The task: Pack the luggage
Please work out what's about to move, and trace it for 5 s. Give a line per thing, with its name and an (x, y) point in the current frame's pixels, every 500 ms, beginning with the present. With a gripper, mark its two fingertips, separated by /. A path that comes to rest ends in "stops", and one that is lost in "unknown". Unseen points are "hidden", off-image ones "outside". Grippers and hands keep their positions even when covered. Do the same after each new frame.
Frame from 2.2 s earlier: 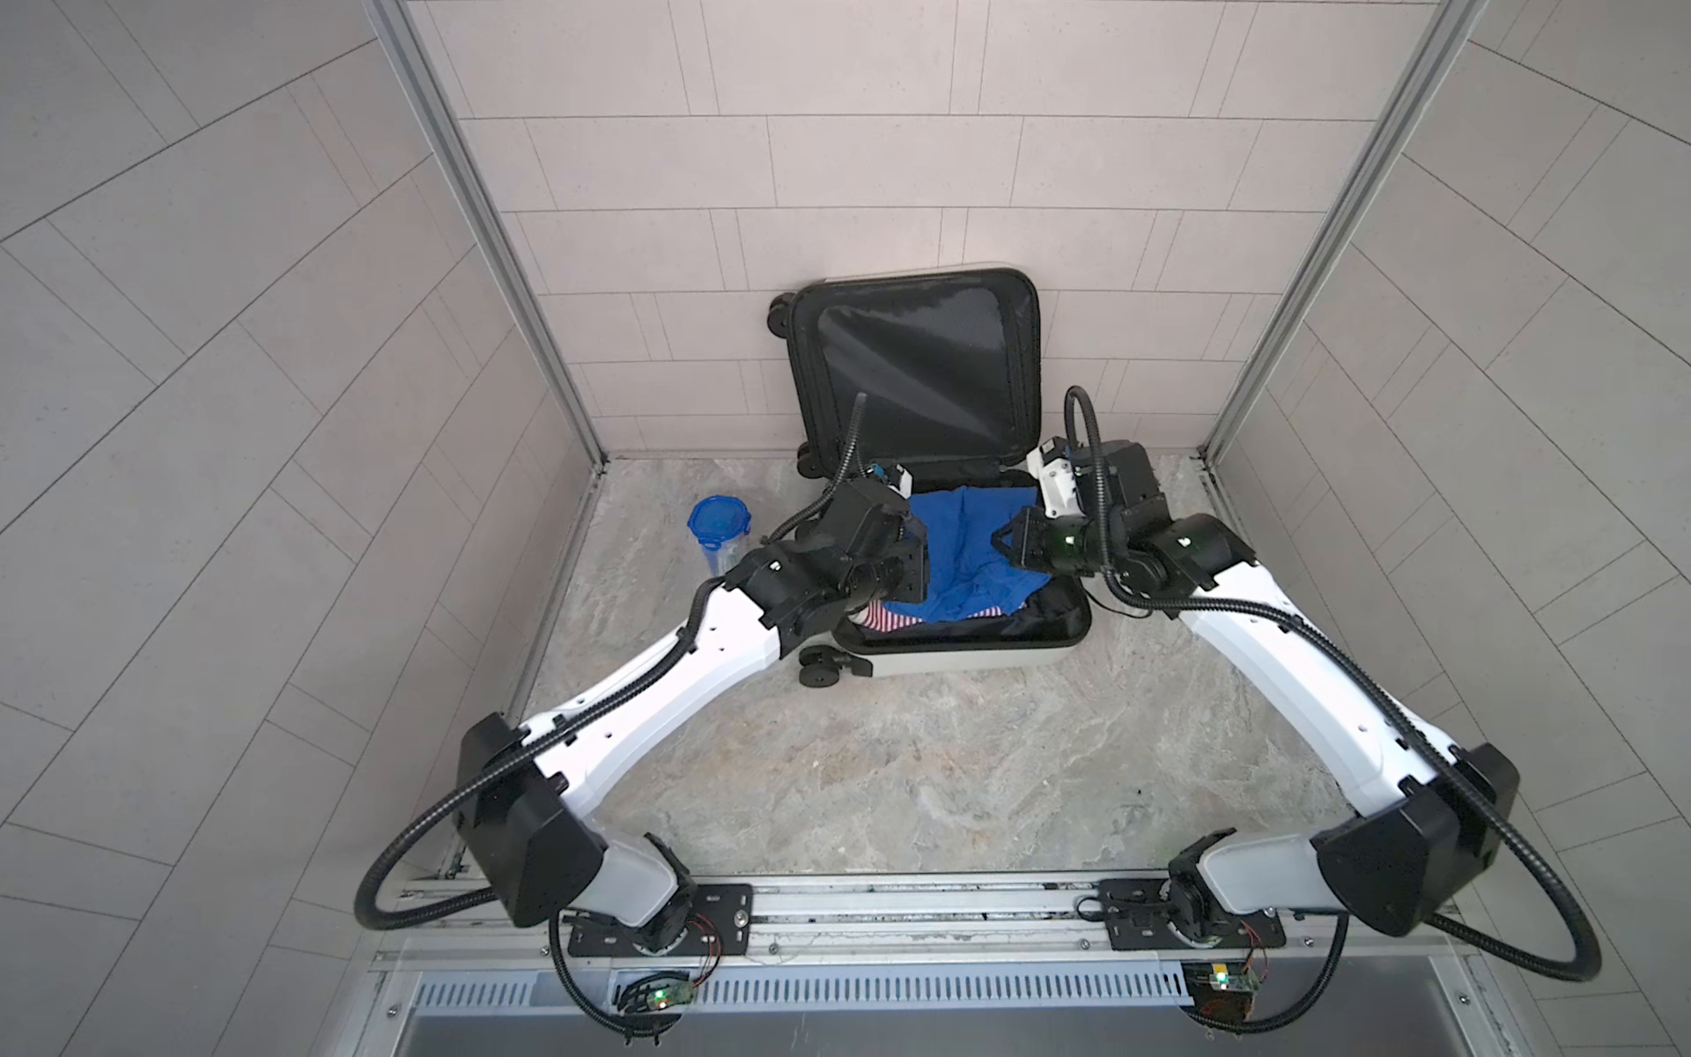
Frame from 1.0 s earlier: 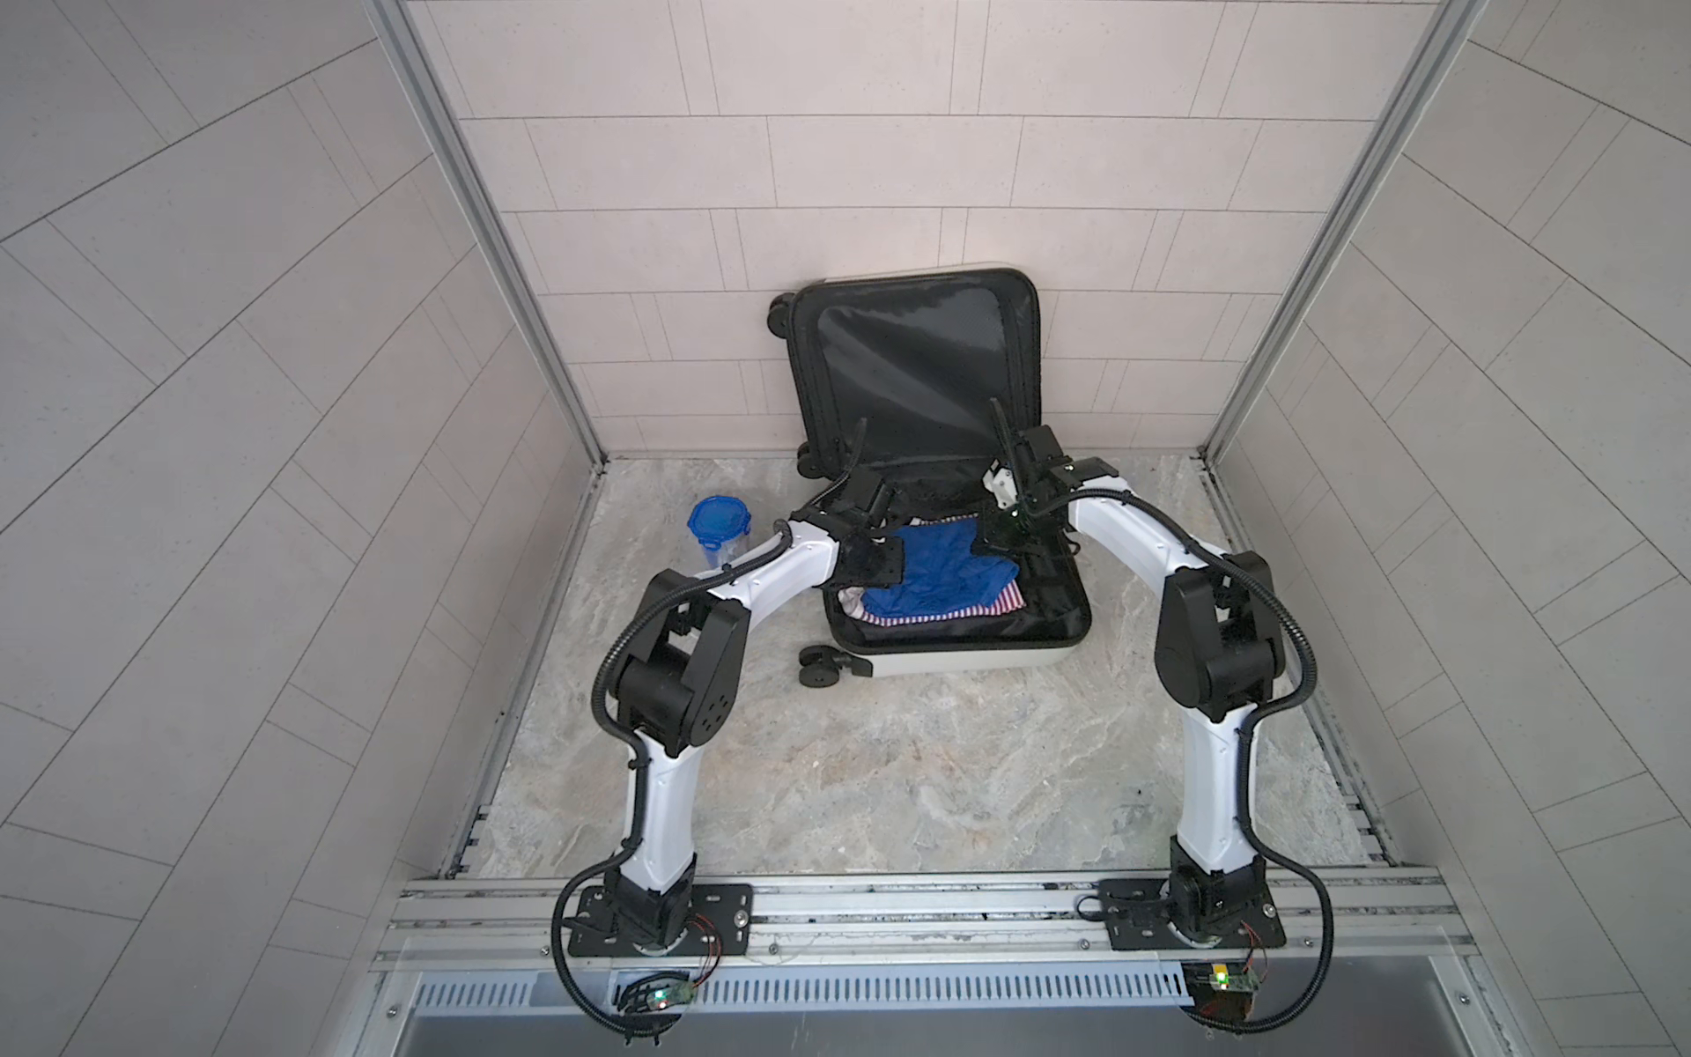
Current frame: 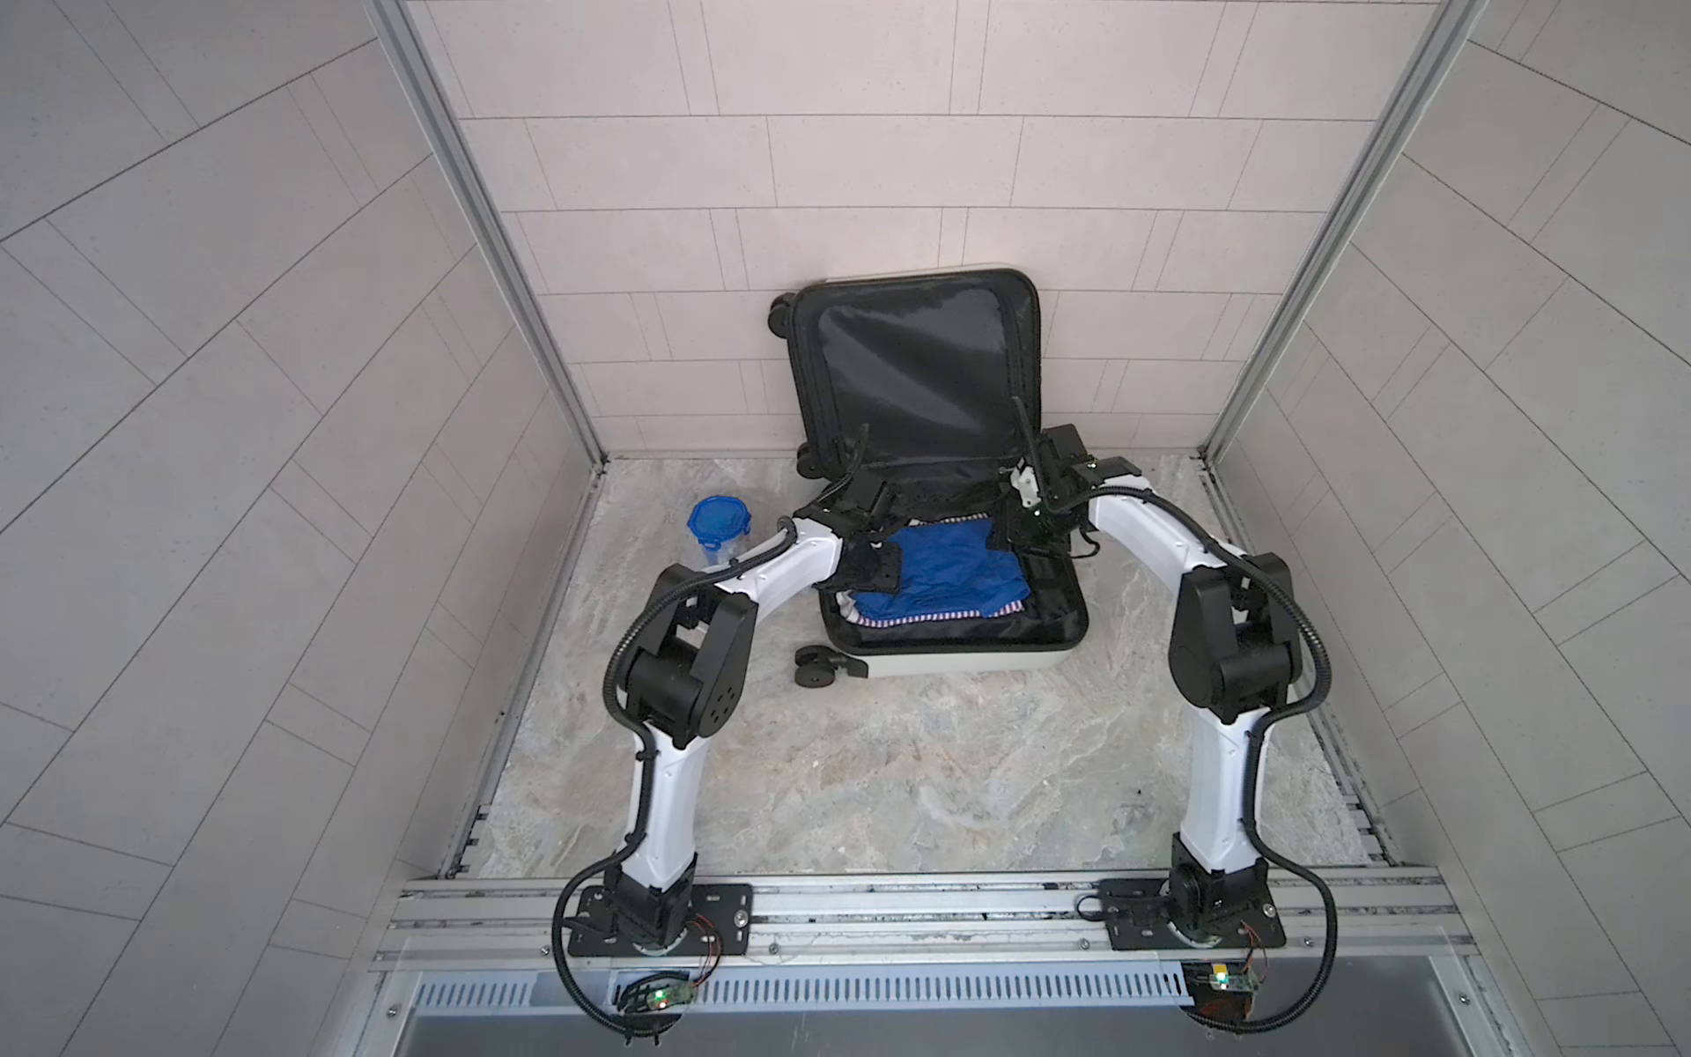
clear container with blue lid: (724, 539) (724, 539) (724, 539) (724, 539) (724, 539) (724, 539) (724, 539) (727, 537) (729, 526) (731, 514) (783, 513)
left gripper: (896, 558)/(896, 584) (874, 529)/(871, 563) (823, 511)/(816, 543) (789, 519)/(759, 536) (756, 526)/(703, 528) (756, 515)/(701, 515) (756, 515)/(703, 515) (758, 513)/(706, 514) (757, 502)/(708, 506) (756, 491)/(710, 497) (793, 490)/(758, 509)
right gripper: (991, 521)/(991, 547) (1004, 493)/(1007, 527) (1009, 530)/(1012, 565) (979, 578)/(987, 614) (948, 626)/(962, 663) (948, 626)/(962, 664) (948, 626)/(962, 666) (949, 626)/(962, 666) (952, 625)/(965, 665) (955, 624)/(968, 664) (975, 608)/(986, 649)

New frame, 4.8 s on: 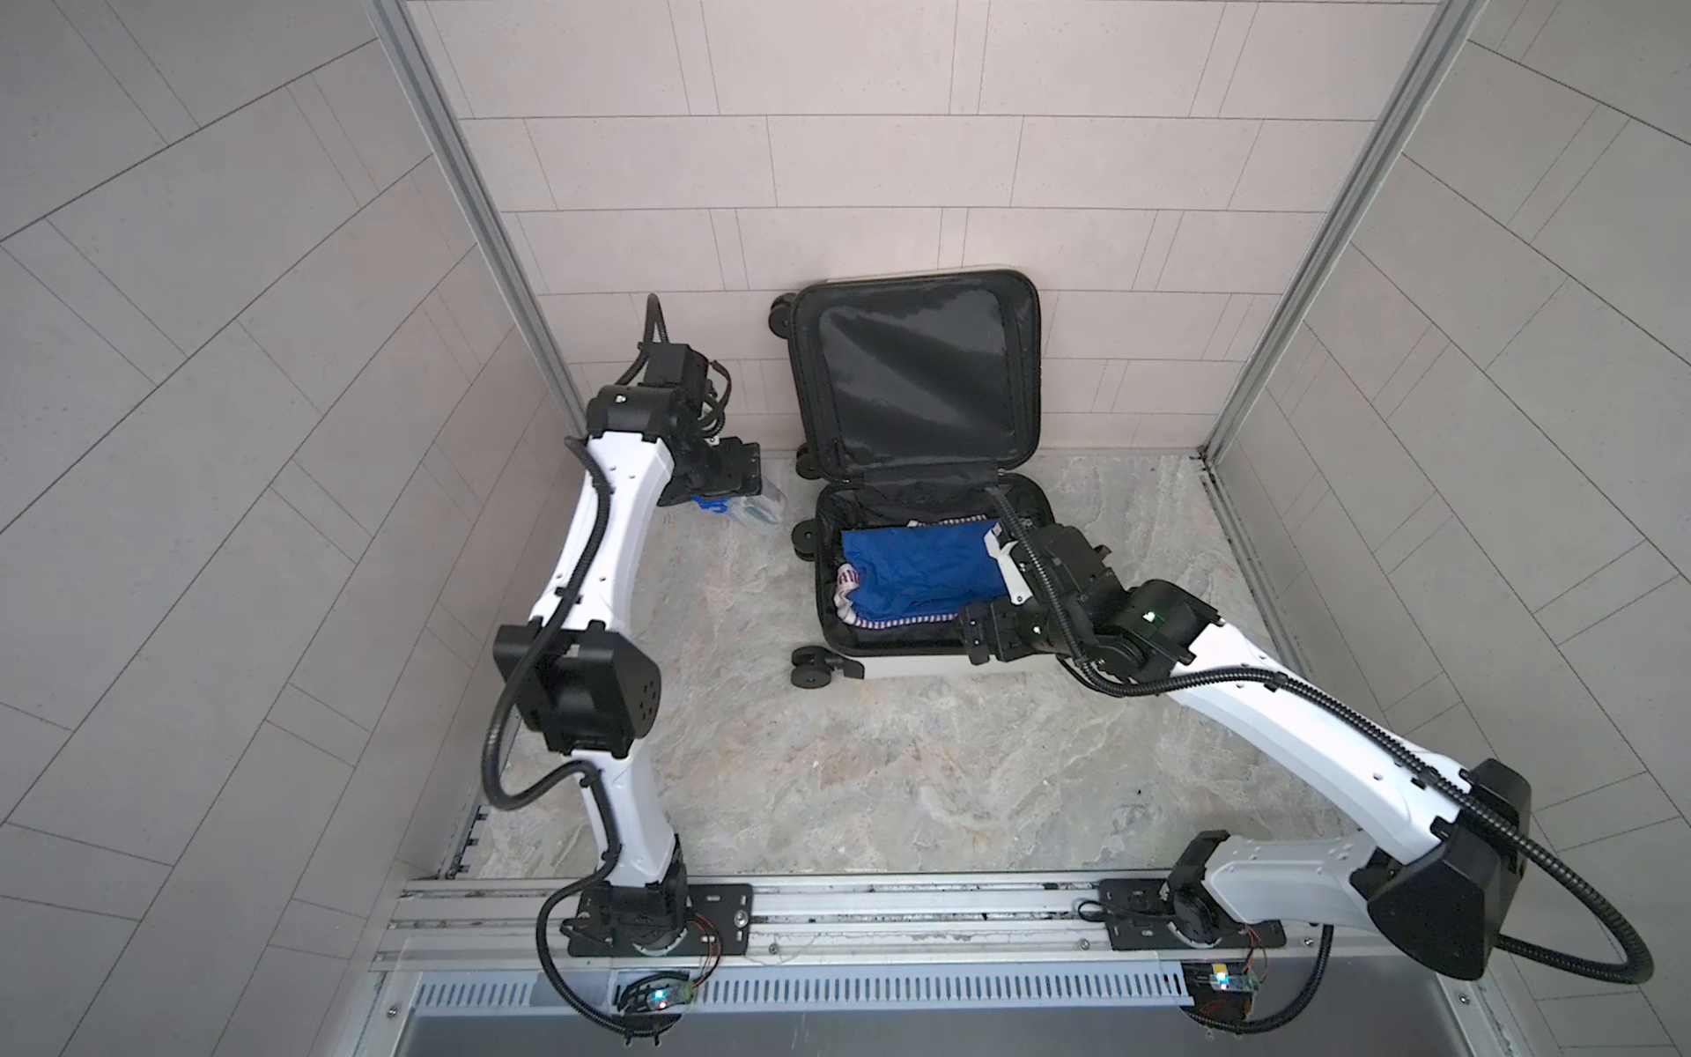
clear container with blue lid: (740, 499) (847, 533) (936, 566) (954, 594) (957, 610) (949, 619) (941, 628) stops
left gripper: (756, 476)/(713, 489) (848, 512)/(825, 539) (927, 546)/(918, 583) (954, 567)/(940, 604) (954, 571)/(941, 607) (938, 562)/(929, 598) (921, 553)/(917, 588) (875, 544)/(873, 579) (833, 508)/(833, 544) (824, 450)/(824, 486) (809, 420)/(809, 451)
right gripper: (962, 618)/(975, 658) (995, 593)/(1003, 634) (1019, 574)/(1022, 615) (1003, 577)/(1009, 614) (989, 581)/(997, 615) (978, 584)/(986, 619) (966, 588)/(974, 622) (979, 572)/(986, 608) (1019, 508)/(1021, 545) (1049, 428)/(1047, 464) (1036, 400)/(1035, 435)

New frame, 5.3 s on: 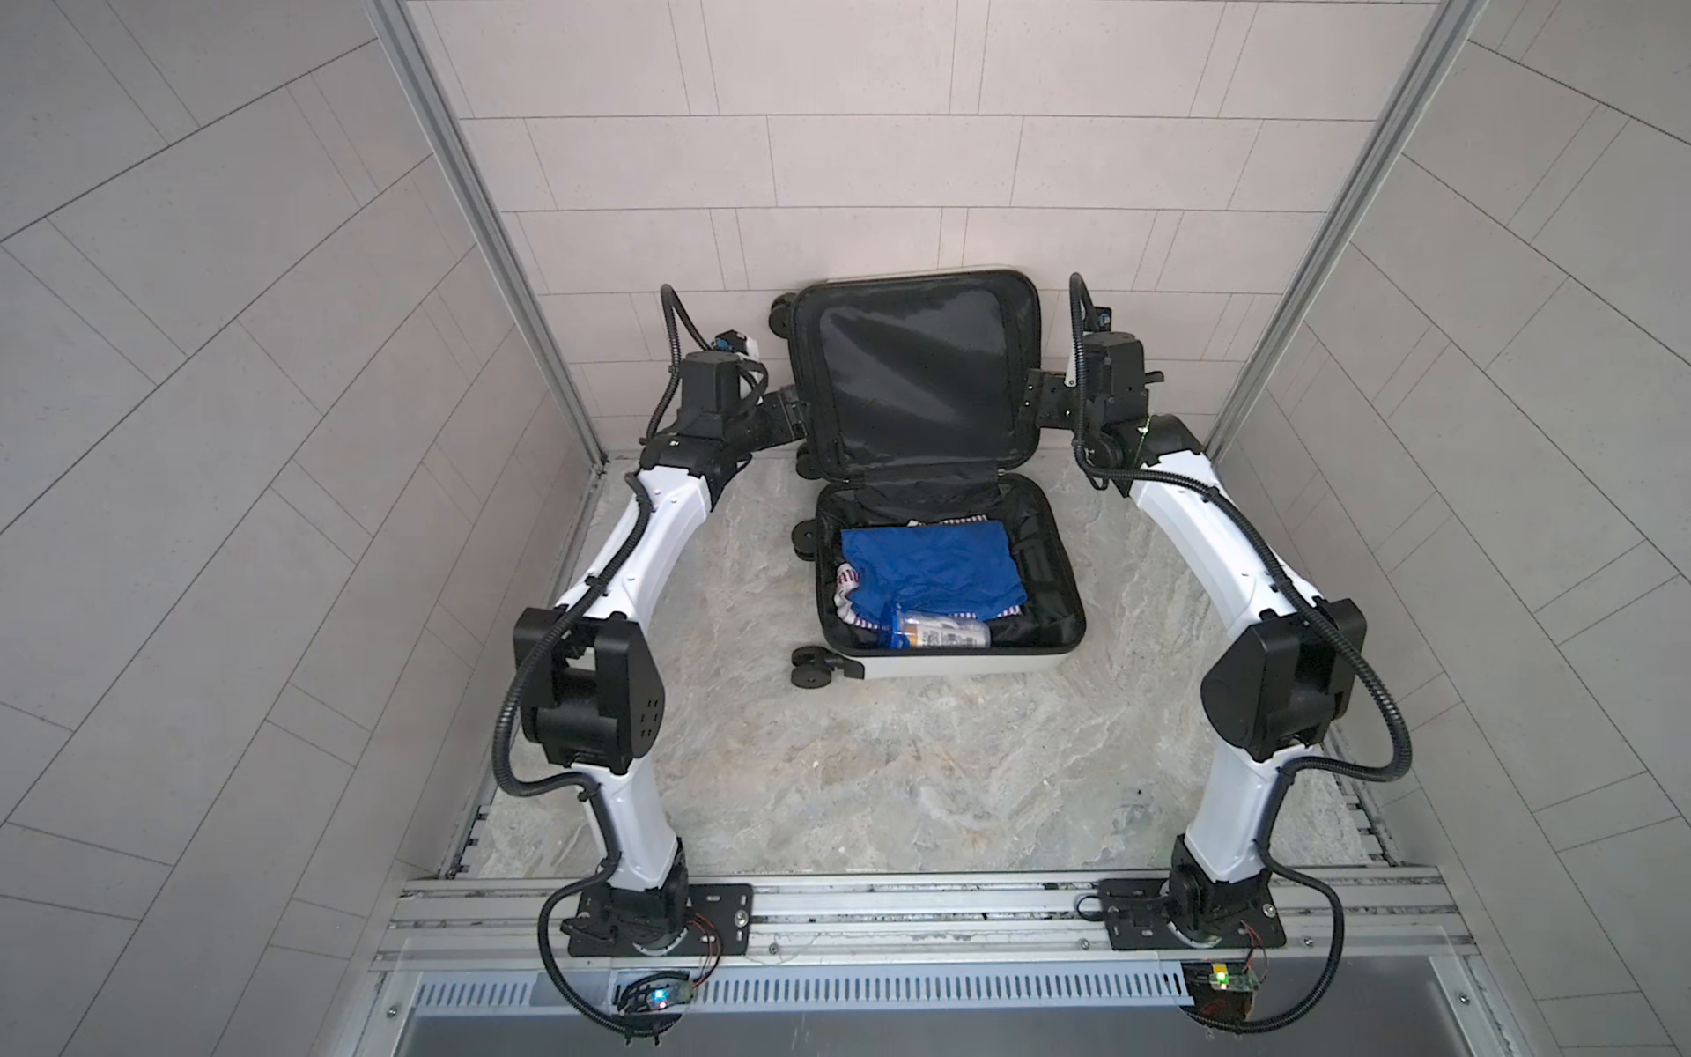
white hard-shell suitcase: (930, 476) (930, 476) (930, 476) (930, 476) (930, 476) (930, 479) (932, 488) (935, 500) (939, 513) (944, 538) (952, 564)
clear container with blue lid: (938, 632) (938, 632) (938, 632) (938, 632) (938, 632) (946, 638) (952, 645) (953, 651) (954, 655) (955, 657) (964, 671)
left gripper: (801, 402)/(801, 431) (796, 376)/(796, 402) (799, 365)/(799, 392) (794, 353)/(794, 382) (794, 351)/(794, 381) (791, 363)/(791, 392) (791, 390)/(791, 420) (796, 423)/(796, 454) (802, 461)/(802, 493) (811, 531)/(811, 564) (828, 609)/(827, 649)
right gripper: (1028, 383)/(1028, 418) (1020, 355)/(1020, 390) (1031, 336)/(1031, 369) (1033, 323)/(1033, 355) (1032, 326)/(1032, 358) (1027, 332)/(1027, 364) (1033, 355)/(1033, 387) (1047, 391)/(1046, 425) (1061, 430)/(1058, 465) (1069, 487)/(1067, 521) (1081, 550)/(1081, 585)

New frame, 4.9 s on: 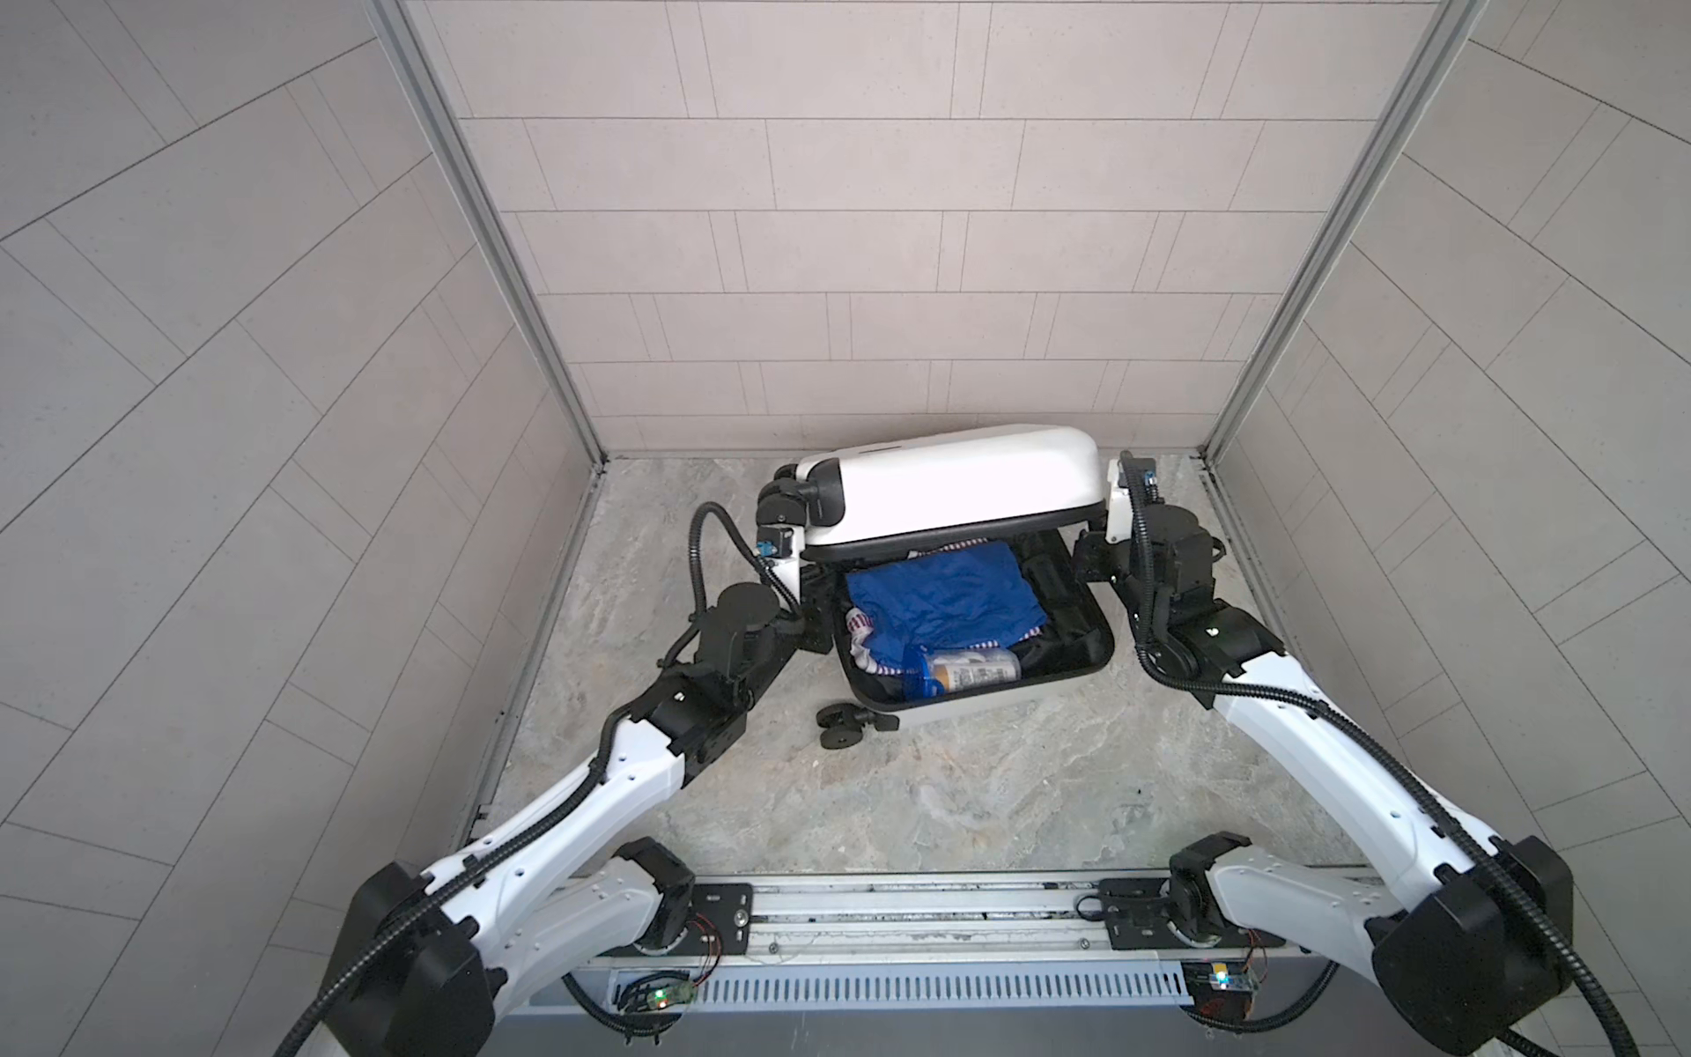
white hard-shell suitcase: (951, 563) (956, 572) (954, 581) (954, 581) (955, 581) (949, 573) (926, 547) (922, 538) stops
left gripper: (827, 600)/(827, 639) (820, 652)/(814, 696) (790, 653)/(789, 702) (805, 621)/(802, 663) (804, 622)/(802, 659) (829, 623)/(826, 664) (847, 640)/(841, 682) (831, 624)/(823, 662) (816, 607)/(806, 642) (755, 519)/(756, 550) (756, 488)/(762, 515)
right gripper: (1078, 542)/(1078, 576) (1100, 599)/(1100, 636) (1118, 633)/(1115, 674) (1116, 644)/(1111, 687) (1089, 671)/(1086, 712) (1073, 652)/(1068, 687) (1048, 591)/(1042, 623) (1055, 568)/(1047, 602) (1061, 545)/(1051, 582) (1081, 540)/(1071, 577) (1073, 535)/(1059, 569)

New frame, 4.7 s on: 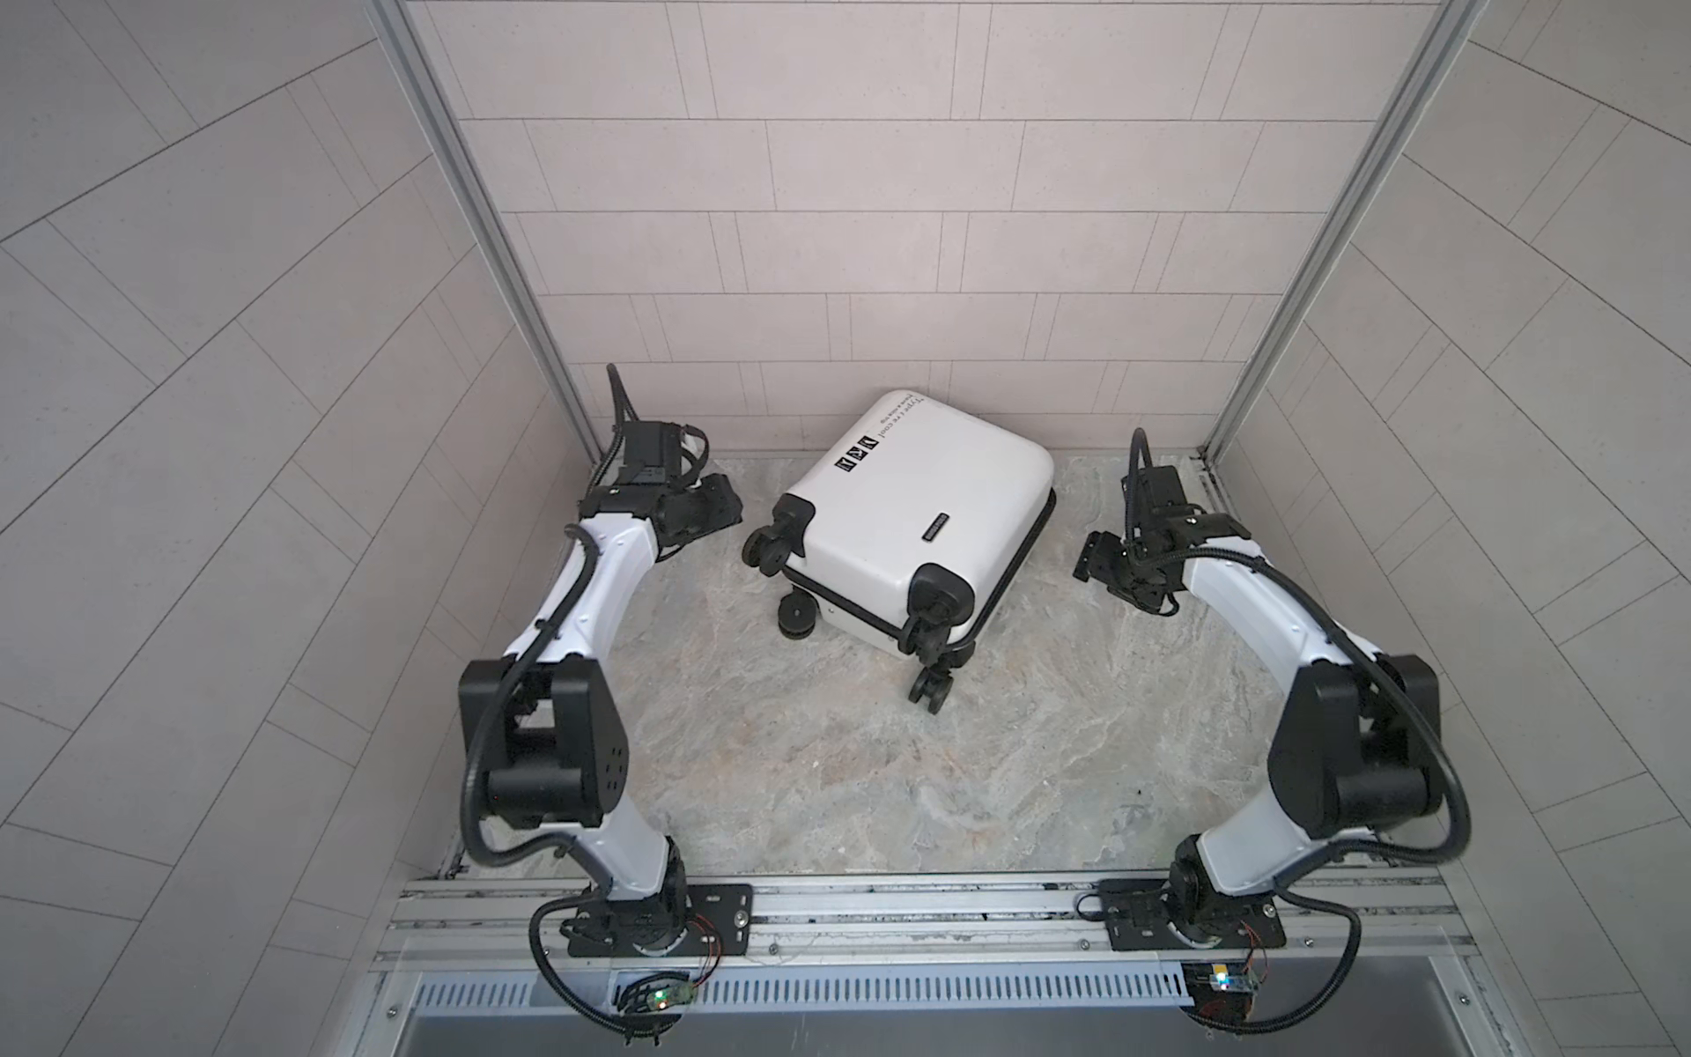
left gripper: (732, 486)/(737, 515) (766, 489)/(771, 515) (785, 524)/(788, 551) (802, 556)/(801, 582) (793, 588)/(791, 613) (766, 634)/(766, 663) (766, 663)/(766, 694) stops
right gripper: (1089, 539)/(1078, 576) (1065, 531)/(1049, 563) (1049, 502)/(1039, 531) (1036, 479)/(1031, 506) (1063, 504)/(1054, 535) (1103, 574)/(1092, 610) (1057, 673)/(1062, 712) (1013, 667)/(1018, 703) (1007, 646)/(1009, 678) (1001, 629)/(1001, 658) (999, 629)/(996, 655)

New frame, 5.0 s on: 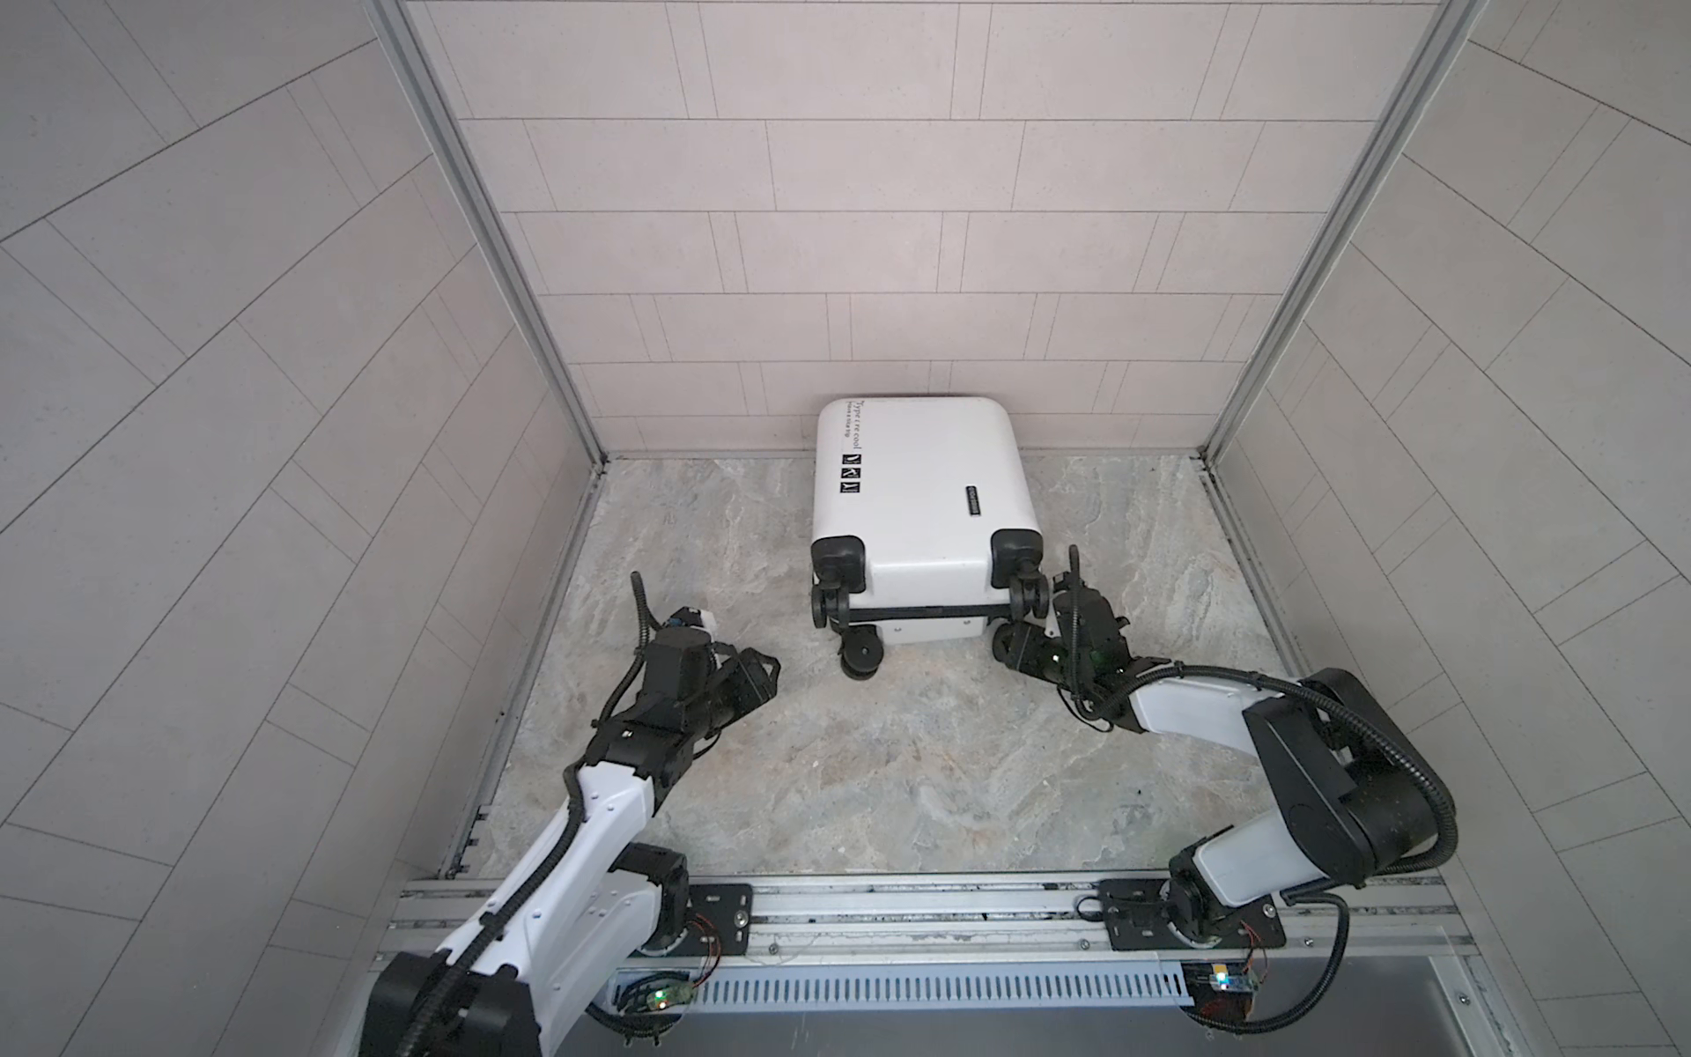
white hard-shell suitcase: (925, 523) (933, 523) (933, 523) (933, 523) (933, 523) (943, 526) (962, 532) stops
left gripper: (777, 663)/(774, 692) (781, 646)/(778, 676) (790, 603)/(787, 635) (806, 573)/(804, 599) (820, 571)/(817, 591) (840, 583)/(839, 604) (862, 595)/(862, 621) (852, 591)/(852, 628) (834, 624)/(830, 665) (837, 653)/(828, 697) (854, 665)/(839, 711)
right gripper: (999, 629)/(996, 655) (1013, 631)/(1013, 656) (1048, 636)/(1056, 672) (1032, 622)/(1040, 665) (1013, 598)/(1020, 637) (1030, 585)/(1037, 623) (1064, 581)/(1069, 621) (1056, 586)/(1061, 628) (983, 620)/(992, 663) (906, 641)/(920, 684) (886, 642)/(903, 683)

